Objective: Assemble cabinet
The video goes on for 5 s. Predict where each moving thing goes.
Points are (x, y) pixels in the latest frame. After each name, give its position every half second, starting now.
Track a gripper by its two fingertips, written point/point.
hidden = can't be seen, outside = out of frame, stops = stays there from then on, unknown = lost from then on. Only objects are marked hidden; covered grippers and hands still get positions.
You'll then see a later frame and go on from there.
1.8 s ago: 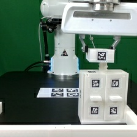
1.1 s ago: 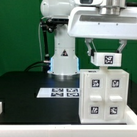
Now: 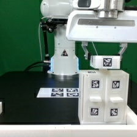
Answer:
gripper: (91, 59)/(115, 60) (90, 57)/(115, 56) (90, 61)/(115, 60) (93, 62)/(114, 62) (93, 62)/(114, 62) (92, 62)/(113, 63) (96, 63)/(112, 63) (104, 63)/(106, 64) (106, 63)/(106, 64) (108, 53)/(112, 53) (105, 52)/(121, 50)

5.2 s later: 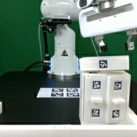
white cabinet body with doors: (105, 98) (105, 98) (105, 98) (105, 98) (105, 98) (105, 98) (104, 98) (104, 97) (104, 97) (104, 97) (102, 97)
gripper: (106, 52)/(127, 50) (101, 53)/(127, 50) (101, 52)/(124, 50) (106, 55)/(117, 53) (104, 56)/(114, 54) (98, 58)/(108, 56) (102, 55)/(113, 53) (102, 62)/(113, 60) (100, 63)/(110, 61) (97, 63)/(113, 62) (93, 62)/(114, 62)

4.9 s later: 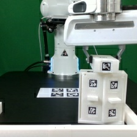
white cabinet top: (105, 64) (100, 64) (103, 64) (103, 64) (104, 65) stops
gripper: (93, 63)/(114, 62) (92, 62)/(112, 63) (96, 62)/(108, 63) (102, 62)/(102, 64) (105, 62)/(101, 64) (106, 55)/(109, 56) (101, 54)/(117, 54) (100, 55)/(123, 53) (98, 55)/(122, 52) (99, 56)/(117, 53) (100, 59)/(111, 57)

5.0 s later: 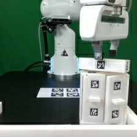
white cabinet top: (104, 65) (104, 65) (105, 66) (105, 66) (101, 67) (104, 67) (106, 67) (106, 67) (105, 67) (106, 67) (106, 67)
gripper: (100, 59)/(111, 57) (97, 64)/(108, 61) (95, 64)/(110, 62) (93, 63)/(114, 63) (94, 63)/(114, 64) (101, 63)/(112, 65) (105, 63)/(109, 66) (106, 64)/(108, 67) (106, 59)/(111, 62) (103, 56)/(119, 58) (99, 56)/(123, 56)

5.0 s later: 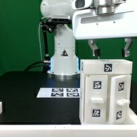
white cabinet top: (106, 67) (106, 67) (106, 67) (106, 67) (106, 67) (106, 67) (106, 67) (106, 67) (106, 67) (107, 67) (108, 69)
white cabinet body with doors: (105, 98) (105, 98) (105, 98) (105, 98) (105, 98) (105, 98) (105, 98) (105, 99) (104, 99) (103, 99) (103, 100)
gripper: (99, 56)/(123, 56) (96, 56)/(121, 54) (97, 57)/(118, 54) (103, 57)/(113, 54) (112, 58)/(107, 55) (111, 62)/(103, 58) (106, 68)/(100, 63) (103, 68)/(102, 64) (98, 67)/(107, 64) (95, 66)/(110, 65) (92, 67)/(115, 67)

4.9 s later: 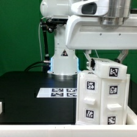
white cabinet top: (109, 69) (105, 69) (99, 69) (98, 69) (99, 69) (100, 69) (104, 69) (104, 69) (102, 69) (103, 69) (104, 69)
white cabinet body with doors: (103, 100) (102, 100) (99, 100) (98, 100) (98, 101) (99, 101) (102, 101) (102, 101) (101, 101) (101, 101) (102, 101)
gripper: (93, 67)/(115, 66) (94, 65)/(117, 67) (92, 66)/(112, 68) (95, 64)/(111, 69) (98, 66)/(102, 70) (104, 66)/(98, 71) (111, 66)/(103, 70) (112, 66)/(105, 70) (112, 66)/(105, 71) (116, 47)/(110, 48) (117, 45)/(111, 46)

